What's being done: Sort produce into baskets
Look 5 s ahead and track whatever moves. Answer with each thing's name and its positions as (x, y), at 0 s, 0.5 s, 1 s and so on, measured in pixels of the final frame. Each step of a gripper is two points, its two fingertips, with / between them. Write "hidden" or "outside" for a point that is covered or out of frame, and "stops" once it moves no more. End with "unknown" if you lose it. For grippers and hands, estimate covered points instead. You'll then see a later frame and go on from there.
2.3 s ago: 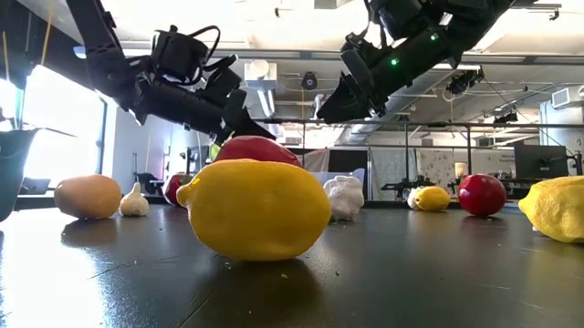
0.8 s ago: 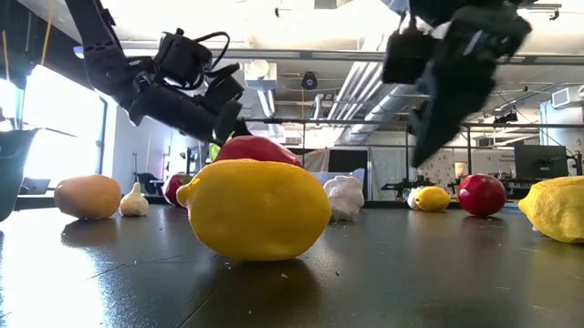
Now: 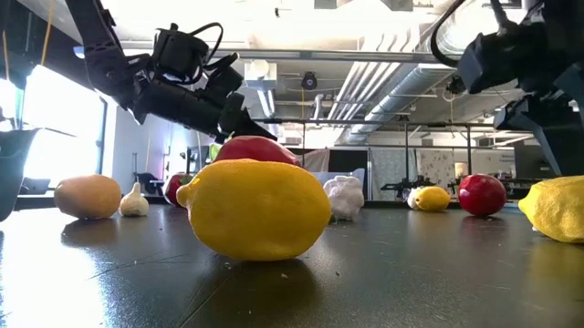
left gripper: (276, 139)/(274, 139) (276, 139)/(274, 139) (276, 139)/(274, 139) (276, 139)/(274, 139) (276, 139)/(274, 139) (276, 139)/(274, 139) (276, 139)/(274, 139) (277, 139)/(274, 139) (274, 134)/(272, 135) (245, 123)/(242, 124) (174, 114)/(171, 113)
right gripper: (582, 199)/(568, 190) (582, 216)/(562, 208) (582, 217)/(565, 211) (582, 168)/(564, 164) outside outside outside outside outside (464, 105)/(467, 103) (351, 138)/(354, 140)

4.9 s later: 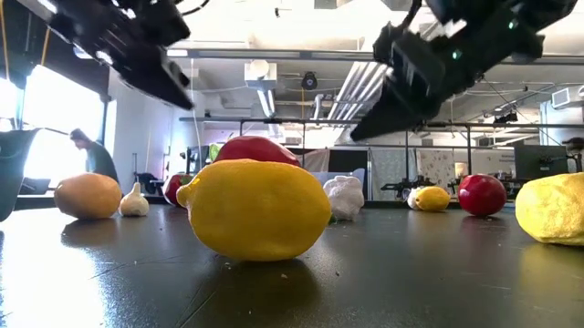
orange-yellow lemon: (88, 197) (88, 197) (88, 197) (88, 197) (88, 196) (89, 196) (89, 196) (163, 159) (251, 134) (293, 138) hidden
left gripper: (193, 108)/(189, 108) (102, 137)/(98, 137) (77, 158)/(69, 157) (95, 171)/(81, 171) (100, 175)/(84, 176) (103, 177)/(84, 179) (94, 184)/(80, 181) (156, 149)/(149, 151) (244, 130)/(235, 131) (286, 139)/(282, 135) (287, 165)/(283, 163)

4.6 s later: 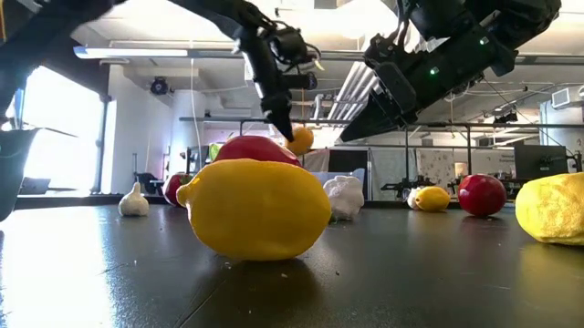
large yellow lemon: (257, 210) (257, 210) (257, 210) (257, 210) (257, 210) (257, 210) (257, 210) (252, 210) (252, 210) (254, 211) (269, 208)
red tomato with green stem: (255, 184) (255, 184) (255, 184) (255, 184) (255, 184) (255, 184) (255, 184) (223, 186) (223, 186) (208, 187) (236, 187)
left gripper: (291, 141)/(288, 137) (287, 171)/(281, 169) (294, 175)/(287, 173) (306, 151)/(301, 150) (294, 121)/(290, 120) (264, 85)/(261, 85) (254, 32)/(251, 34) (254, 24)/(252, 26) (255, 25)/(252, 26) (255, 25)/(252, 27) (247, 13)/(244, 15)
right gripper: (340, 138)/(344, 140) (340, 138)/(344, 140) (340, 138)/(344, 140) (343, 140)/(347, 143) (341, 139)/(346, 142) (337, 135)/(342, 140) (337, 114)/(336, 136) (267, 141)/(290, 163) (248, 154)/(293, 175) (248, 154)/(286, 173) (280, 127)/(294, 144)

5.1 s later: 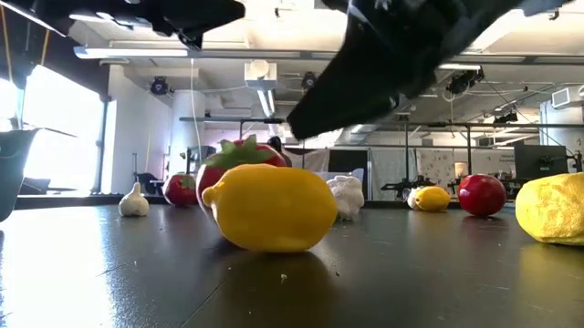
red tomato with green stem: (244, 187) (228, 188) (229, 188) (235, 190) (245, 189) (294, 187) (299, 187) (306, 187) (309, 183) (296, 166) (261, 135)
left gripper: (245, 10)/(242, 12) (200, 28)/(197, 30) (195, 39)/(193, 41) (195, 39)/(193, 41) (195, 40)/(193, 42) (194, 42)/(192, 44) (194, 45)/(192, 47) (194, 47)/(192, 49) (193, 49)/(190, 51) (183, 38)/(181, 39) (172, 15)/(166, 16)
right gripper: (287, 120)/(297, 137) (283, 117)/(290, 128) (256, 103)/(273, 133) (230, 85)/(257, 129) (199, 106)/(241, 138) (206, 198)/(261, 191) (253, 162)/(289, 164) (277, 149)/(303, 155) (286, 184)/(312, 180) (281, 172)/(301, 168) (247, 149)/(263, 144)

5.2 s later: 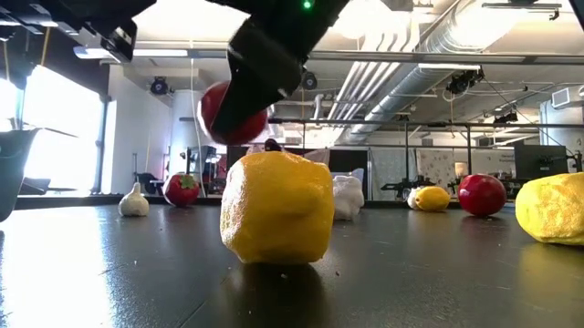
red tomato with green stem: (233, 113) (226, 46) (218, 25) (209, 14) (205, 7) (207, 12) (213, 44) (220, 76) (224, 89) (224, 74) (171, 43)
left gripper: (166, 0)/(157, 0) (157, 2)/(171, 32) (164, 2)/(180, 36) (176, 1)/(188, 32) (183, 0)/(193, 29) (187, 6)/(193, 32) (196, 37)/(198, 57) (205, 67)/(203, 83) (210, 80)/(206, 93) (211, 66)/(206, 78) (151, 32)/(151, 46)
right gripper: (215, 135)/(233, 128) (208, 73)/(229, 67) (199, 50)/(222, 46) (190, 38)/(214, 36) (185, 29)/(210, 28) (186, 28)/(211, 28) (193, 43)/(218, 39) (199, 57)/(224, 50) (213, 98)/(236, 90) (239, 178)/(255, 175) (249, 164)/(261, 167)

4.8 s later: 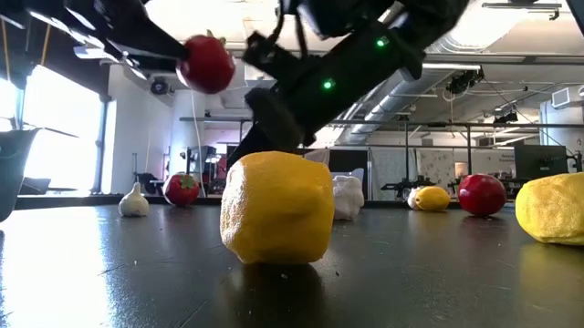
red tomato with green stem: (205, 64) (120, 11) hidden hidden hidden hidden hidden hidden hidden hidden hidden
left gripper: (188, 54)/(185, 67) (96, 0)/(100, 16) outside outside outside outside (0, 146)/(0, 141) (0, 148)/(0, 144) (2, 161)/(0, 157) (80, 132)/(73, 129) (174, 87)/(169, 88)
right gripper: (224, 168)/(237, 169) (287, 159)/(296, 164) (296, 159)/(305, 166) (296, 159)/(305, 166) (296, 159)/(305, 166) (296, 159)/(305, 166) (297, 161)/(305, 166) (297, 161)/(306, 167) (297, 161)/(306, 167) (304, 153)/(311, 158) (341, 124)/(346, 126)

